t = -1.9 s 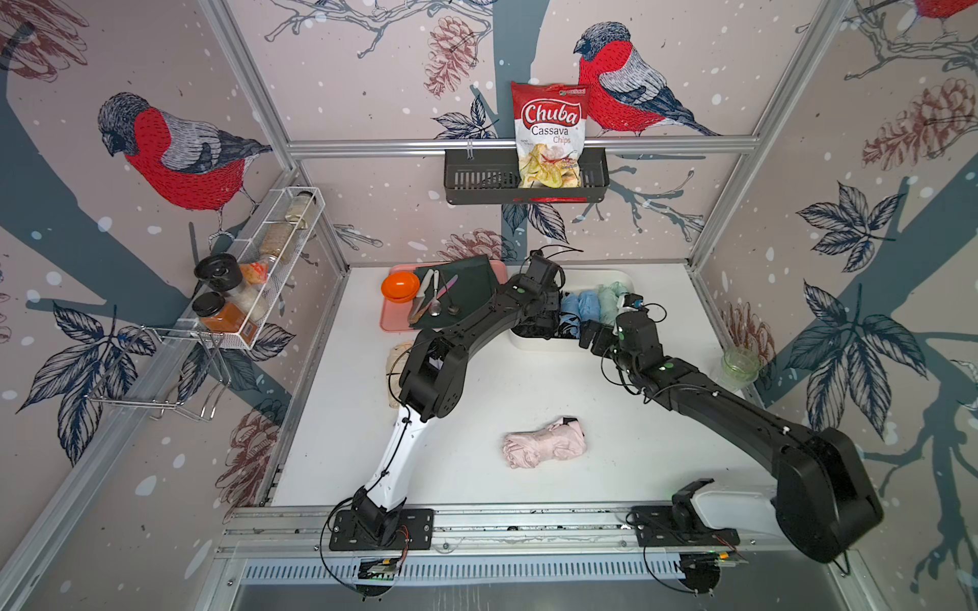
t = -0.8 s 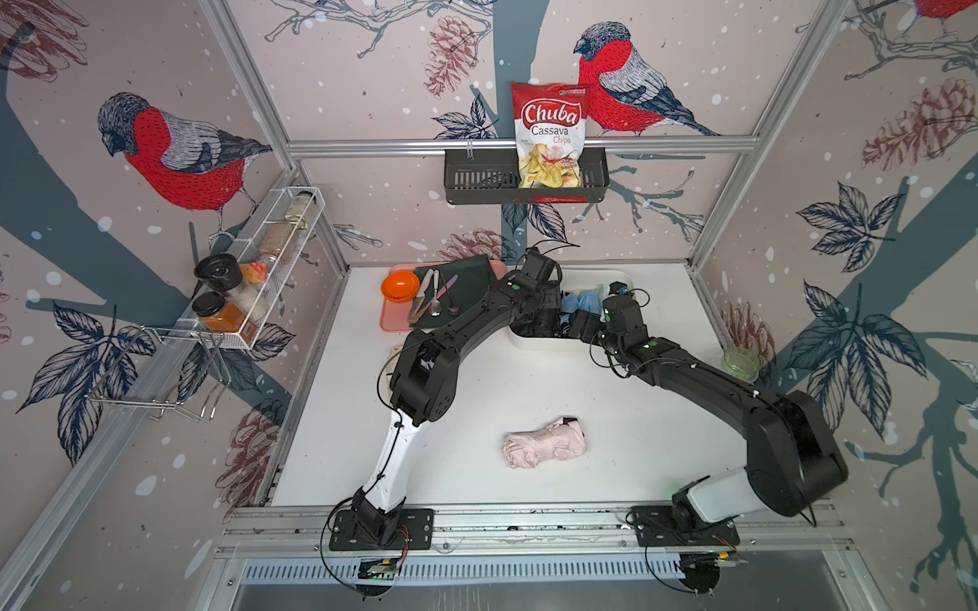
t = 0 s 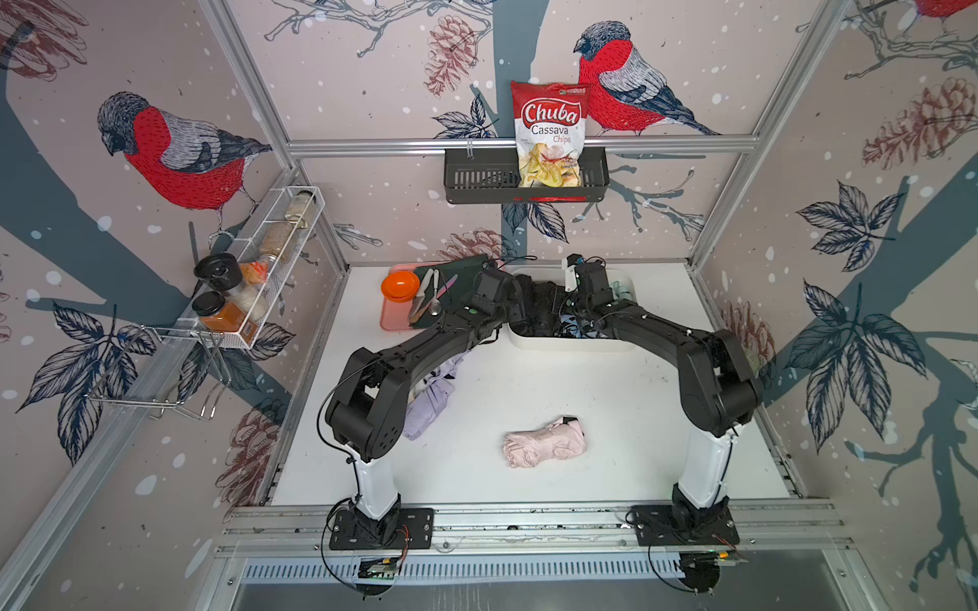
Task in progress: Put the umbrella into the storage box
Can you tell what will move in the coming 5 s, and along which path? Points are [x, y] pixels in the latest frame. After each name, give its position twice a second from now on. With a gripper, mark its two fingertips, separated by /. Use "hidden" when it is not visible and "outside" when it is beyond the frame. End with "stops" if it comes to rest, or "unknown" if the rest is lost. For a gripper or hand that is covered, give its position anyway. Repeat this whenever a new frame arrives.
ruffled lilac folded umbrella: [442, 368] [442, 368] [442, 368] [440, 368] [437, 368] [439, 365] [460, 348] [500, 322] [528, 304] [535, 303] [549, 301]
robot's left gripper: [498, 306]/[522, 302] [454, 326]/[488, 316] [429, 344]/[462, 334] [435, 340]/[467, 341] [438, 349]/[464, 353] [443, 347]/[450, 347] [456, 325]/[463, 325] [511, 301]/[516, 300] [535, 295]/[539, 295] [543, 295]/[546, 294] [535, 295]/[550, 289]
robot's right gripper: [543, 296]/[553, 297] [537, 296]/[547, 297] [541, 291]/[555, 293] [553, 302]/[572, 304] [558, 303]/[579, 306] [560, 301]/[581, 305] [558, 311]/[583, 314] [545, 327]/[566, 324] [530, 319]/[552, 312] [524, 316]/[549, 311] [534, 314]/[548, 312]

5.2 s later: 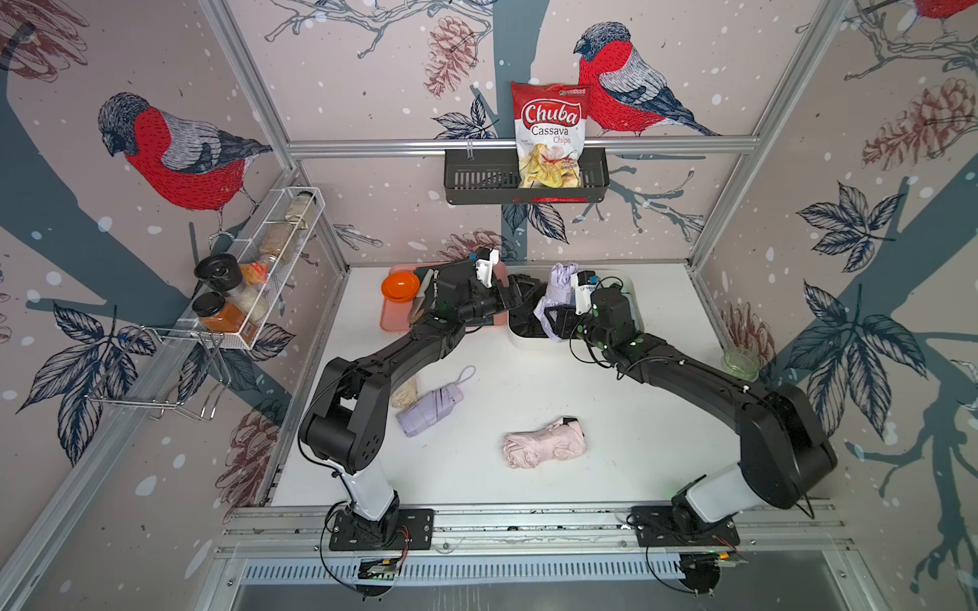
lilac folded umbrella with wrist loop: [429, 408] [429, 408] [429, 408] [429, 408] [429, 408] [429, 408] [429, 408] [434, 410] [443, 413] [462, 414] [463, 412]
robot's left gripper: [521, 291]/[539, 283] [480, 289]/[506, 280] [473, 294]/[500, 285] [471, 297]/[498, 286] [450, 307]/[478, 293] [420, 347]/[451, 329] [419, 379]/[449, 364] [417, 404]/[447, 390] [436, 408]/[462, 391] [444, 400]/[471, 386] [439, 420]/[463, 411]
robot's right gripper: [546, 310]/[561, 309] [564, 302]/[581, 303] [556, 312]/[578, 312] [554, 307]/[585, 306] [562, 300]/[579, 300] [554, 310]/[565, 310] [553, 310]/[565, 312] [551, 309]/[567, 310] [552, 301]/[572, 303] [555, 300]/[578, 300] [557, 306]/[582, 308]

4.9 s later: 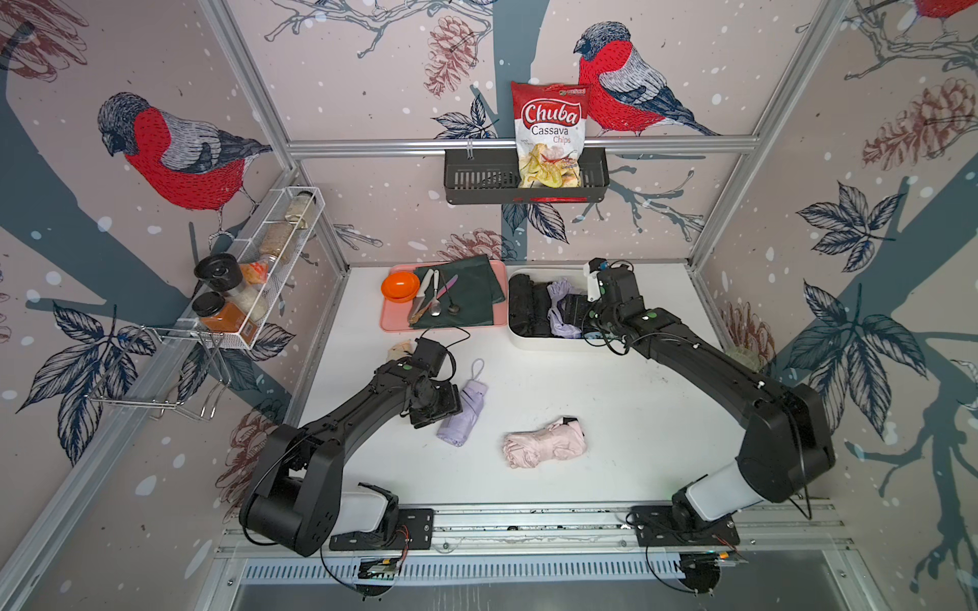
lilac folded umbrella with wrist loop: [462, 412] [468, 412] [477, 406] [480, 404] [479, 401] [478, 399] [481, 393] [499, 357] [561, 316] [593, 301] [588, 306]
robot's left gripper: [435, 419]/[460, 410] [449, 421]/[469, 413] [463, 415]/[476, 407] [467, 413]/[476, 405] [466, 412]/[474, 404] [467, 412]/[475, 403] [445, 393]/[465, 373] [412, 375]/[436, 350] stops
robot's right gripper: [558, 305]/[582, 306] [551, 319]/[576, 319] [539, 356]/[560, 358] [500, 393]/[518, 394] [477, 397]/[492, 398] [477, 393]/[484, 395] [482, 387]/[483, 387] [496, 354]/[498, 354] [573, 296]/[575, 296] [598, 293]/[601, 294] [592, 299]/[595, 300]

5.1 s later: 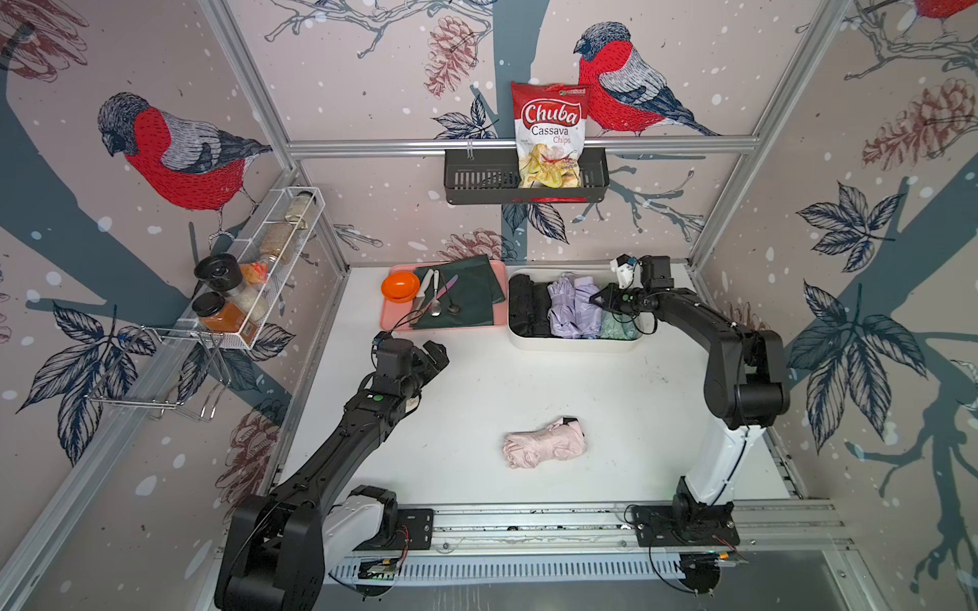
pink folded umbrella: [544, 443] [544, 443] [544, 443] [544, 443] [544, 443] [543, 443] [539, 437] [533, 426] [532, 422] [534, 423] [549, 398]
robot's left gripper: [418, 371]/[443, 348] [420, 368]/[445, 346] [420, 368]/[444, 345] [432, 366]/[457, 347] [457, 379]/[484, 369] [476, 391]/[499, 385] [487, 400]/[507, 396] [498, 405]/[516, 403] [505, 423]/[522, 423] [511, 424]/[527, 425] [484, 404]/[516, 401]
robot's right gripper: [590, 299]/[593, 300] [582, 302]/[584, 303] [584, 295]/[598, 301] [585, 321]/[606, 327] [550, 411]/[566, 408] [545, 481]/[559, 475] [554, 444]/[566, 443] [555, 404]/[571, 406] [539, 423]/[567, 425] [530, 417]/[554, 421] [534, 401]/[546, 402]

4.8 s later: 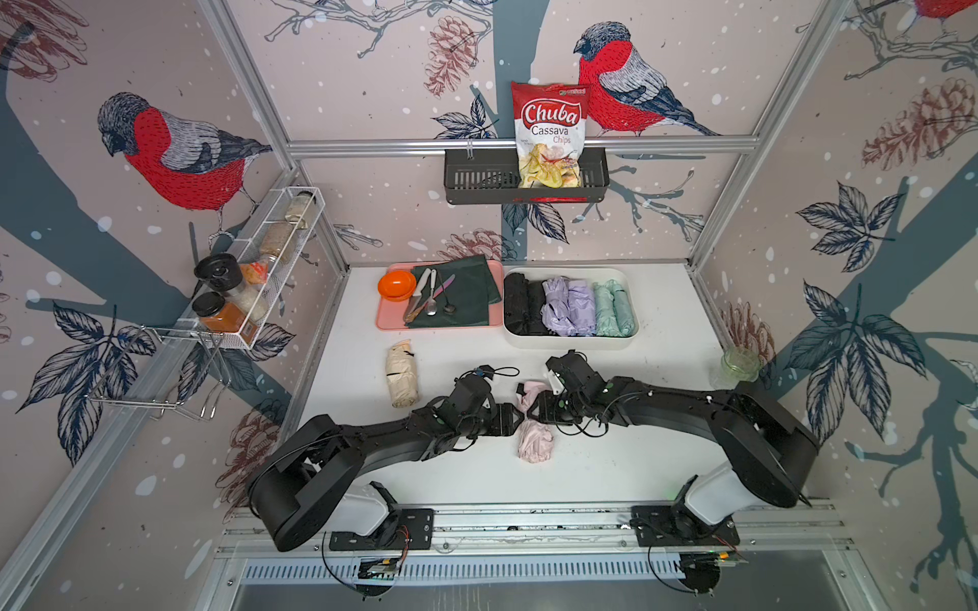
pink folded umbrella: [535, 422] [577, 352] [620, 301] [615, 302] [610, 306] stops
robot's left gripper: [501, 418]/[523, 418] [452, 377]/[485, 367] [429, 359]/[461, 343] [422, 359]/[453, 342] [421, 361]/[451, 343] [420, 362]/[449, 343] [420, 363]/[449, 343] [401, 364]/[430, 341] [375, 386]/[397, 358] [396, 388]/[409, 373] [405, 386]/[412, 377]
robot's right gripper: [529, 413]/[541, 415] [554, 352]/[567, 352] [617, 294]/[631, 295] [611, 286]/[624, 287] [603, 298]/[615, 299] [596, 304]/[607, 305] [594, 302]/[614, 304] [597, 298]/[625, 301] [602, 289]/[637, 293] [586, 285]/[623, 287] [490, 331]/[519, 324]

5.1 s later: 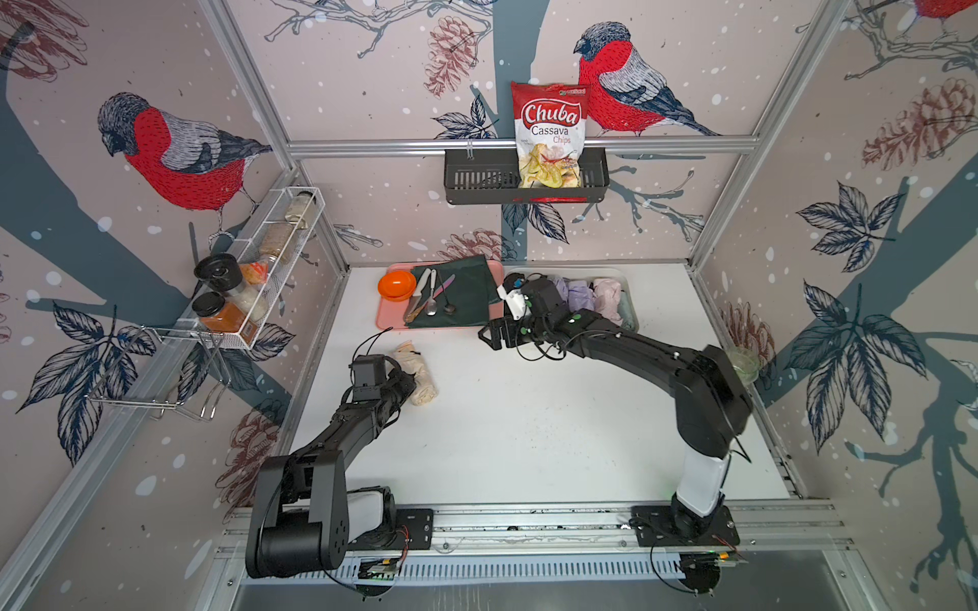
beige folded umbrella: [416, 373] [417, 373] [425, 373] [424, 375] [435, 377] [470, 338] [578, 293] [635, 296] [639, 298] [631, 301] [627, 303]
robot's left gripper: [406, 386]/[412, 378] [409, 388]/[414, 381] [418, 386]/[424, 380] [420, 389]/[428, 380] [394, 386]/[412, 363] [370, 376]/[393, 348] [417, 348]/[445, 330] [459, 330]/[487, 317] [484, 321]/[510, 311] [496, 321]/[521, 311] [501, 321]/[526, 312]
robot's right gripper: [479, 335]/[506, 328] [430, 358]/[450, 352] [419, 373]/[433, 370] [421, 373]/[426, 371] [433, 373]/[436, 372] [464, 339]/[468, 338] [580, 292]/[585, 293] [646, 292]/[651, 294] [642, 295]/[646, 296] [632, 295]/[636, 296] [626, 297]/[630, 298]

